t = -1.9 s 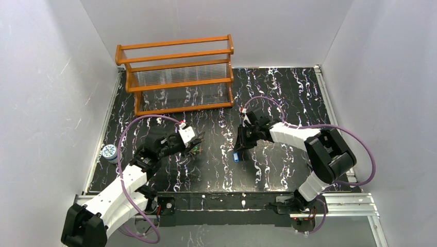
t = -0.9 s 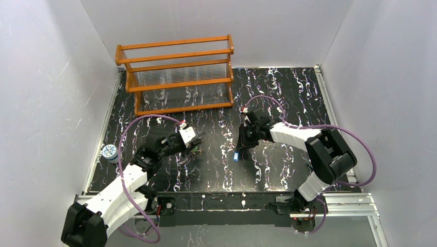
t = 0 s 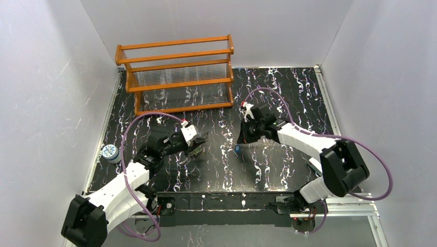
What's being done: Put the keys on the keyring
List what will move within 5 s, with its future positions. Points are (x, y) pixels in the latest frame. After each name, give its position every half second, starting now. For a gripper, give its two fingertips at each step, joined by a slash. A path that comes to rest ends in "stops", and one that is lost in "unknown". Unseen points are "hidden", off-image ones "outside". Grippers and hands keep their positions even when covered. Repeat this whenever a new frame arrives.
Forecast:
key with blue tag: (238, 148) (232, 147) (226, 147) (221, 151) (221, 149) (222, 146) stops
metal keyring with yellow and green tagged keys: (199, 147) (206, 150) (212, 153) (216, 154) stops
robot's left gripper: (205, 140)/(206, 141) (218, 147)/(218, 148) (218, 144)/(218, 145) stops
robot's right gripper: (238, 142)/(238, 142) (230, 135)/(230, 135) (224, 144)/(224, 144) (220, 147)/(220, 147) (221, 143)/(221, 143) stops

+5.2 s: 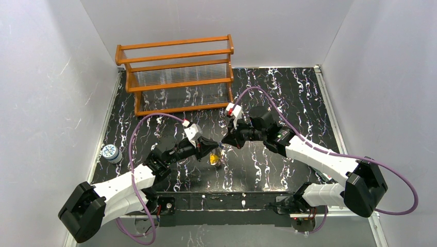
key with blue tag: (221, 145) (222, 146) (222, 147) (220, 148) (220, 149) (220, 152) (220, 155) (222, 158) (222, 158) (221, 157) (220, 155)
robot's left gripper: (218, 144)/(219, 144) (219, 144)/(219, 144) (219, 144)/(219, 145) (218, 145)/(218, 146) (218, 145)/(218, 146) (217, 145)/(217, 146) (216, 151)/(217, 152) (217, 153)/(217, 155) stops
robot's right gripper: (222, 140)/(222, 140) (221, 141)/(221, 141) (220, 144)/(220, 144) (221, 143)/(221, 143) (222, 144)/(227, 135) (222, 144)/(230, 131) (223, 156)/(227, 140) (220, 159)/(220, 150) (219, 159)/(219, 150) (218, 156)/(218, 152) (217, 154)/(217, 154)

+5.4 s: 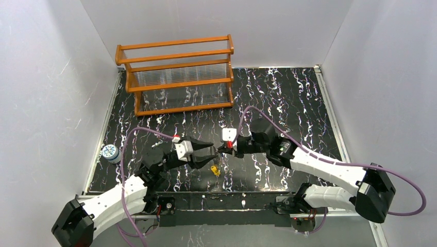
robot's left gripper: (214, 144)/(217, 154) (214, 147)/(217, 154) (219, 147)/(220, 150) (218, 148)/(219, 148) (214, 149)/(214, 150) (215, 151)/(216, 152) stops
robot's right gripper: (217, 150)/(217, 150) (220, 148)/(220, 148) (219, 149)/(219, 149) (219, 155)/(220, 143) (225, 152)/(226, 136) (224, 153)/(222, 143) (223, 153)/(220, 144) stops

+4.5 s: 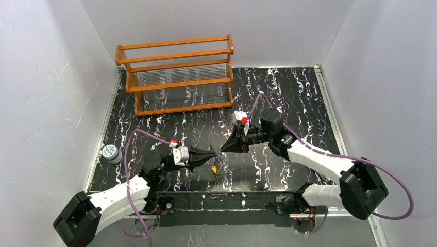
robot's left gripper: (217, 153)/(217, 154) (217, 153)/(217, 154) (217, 153)/(217, 154) (217, 153)/(217, 154) (217, 153)/(217, 154) (217, 153)/(217, 154) (217, 153)/(217, 154) (217, 153)/(217, 154) (214, 145)/(217, 155) (214, 140)/(217, 149) (218, 145)/(220, 151)

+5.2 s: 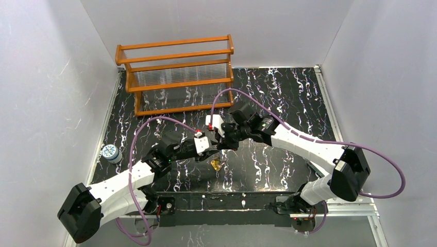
robot's right gripper: (217, 149)/(217, 149) (216, 150)/(216, 150) (216, 150)/(216, 150) (217, 150)/(217, 150) (220, 157)/(220, 149) (224, 148)/(224, 139) (221, 150)/(219, 143) (218, 148)/(218, 148) (218, 150)/(218, 150) (219, 151)/(218, 142) (217, 150)/(216, 145)

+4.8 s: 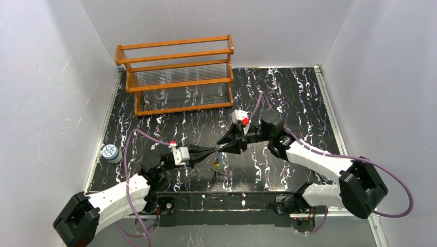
robot's left gripper: (217, 148)/(217, 149) (217, 148)/(217, 149) (216, 148)/(217, 150) (213, 140)/(218, 152) (215, 140)/(217, 149) (218, 146)/(219, 151) (216, 147)/(217, 150) (215, 145)/(215, 149) (216, 147)/(216, 149) (216, 147)/(216, 148) (214, 141)/(215, 142)

